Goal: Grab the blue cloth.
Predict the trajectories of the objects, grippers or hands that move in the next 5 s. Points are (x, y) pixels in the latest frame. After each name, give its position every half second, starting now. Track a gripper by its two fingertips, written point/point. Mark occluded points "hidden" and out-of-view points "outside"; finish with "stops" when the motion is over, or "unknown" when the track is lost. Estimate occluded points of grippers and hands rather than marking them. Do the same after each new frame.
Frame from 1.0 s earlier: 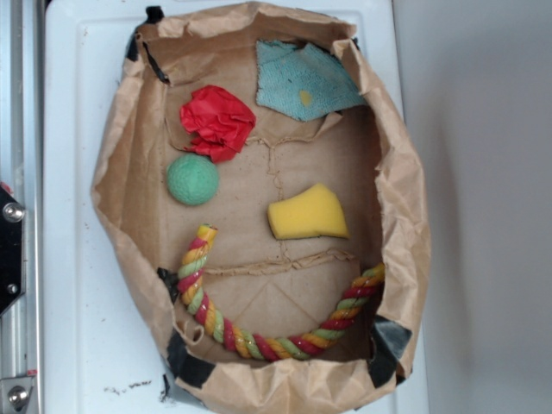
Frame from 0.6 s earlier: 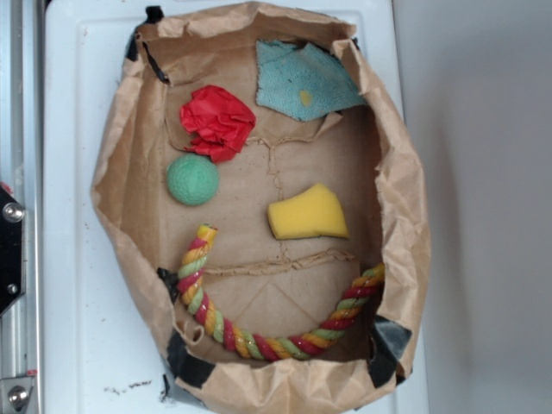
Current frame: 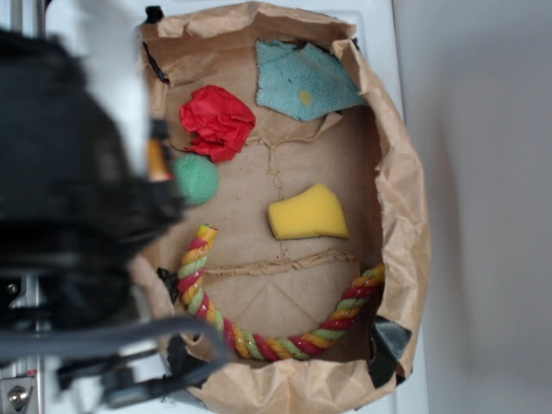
black robot gripper: (121, 332)/(99, 147) (239, 243)/(207, 72) (248, 226)/(218, 67) (252, 220)/(223, 65) (277, 202)/(239, 62) (307, 179)/(259, 58) (331, 161)/(276, 56) (343, 149)/(287, 56) (355, 138)/(298, 56) (358, 132)/(309, 60) (352, 127)/(319, 73)

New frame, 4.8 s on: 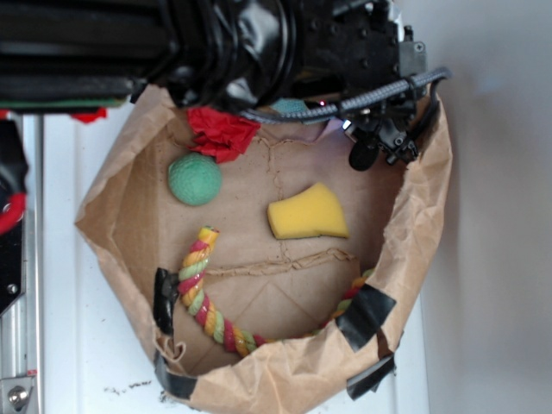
blue cloth: (304, 79) (304, 79) (304, 79) (306, 81) (307, 83) (310, 85) (315, 87) (319, 89) (320, 89) (312, 90) (299, 92)
crumpled red paper: (221, 124) (221, 124) (221, 124) (222, 124) (222, 124) hidden hidden hidden hidden hidden (241, 84)
green ball: (194, 179) (194, 179) (194, 179) (194, 179) (194, 179) (207, 175) (227, 167) (244, 161) stops
black robot gripper: (355, 129)/(315, 65) (346, 122)/(326, 86) (341, 122)/(324, 91) (344, 122)/(317, 75) (348, 122)/(309, 58) (351, 123)/(312, 59) (353, 123)/(321, 70) (355, 122)/(329, 81) (351, 118)/(334, 90) (329, 107)/(318, 85) (304, 98)/(295, 79)

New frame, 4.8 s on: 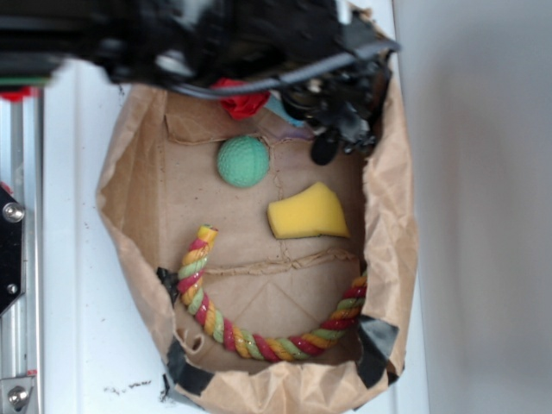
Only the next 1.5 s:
blue cloth: (304, 91) (291, 95) (279, 99) (269, 102)
black robot gripper: (309, 97)/(299, 78) (296, 100)/(288, 81) (283, 103)/(276, 84) (273, 105)/(267, 86)

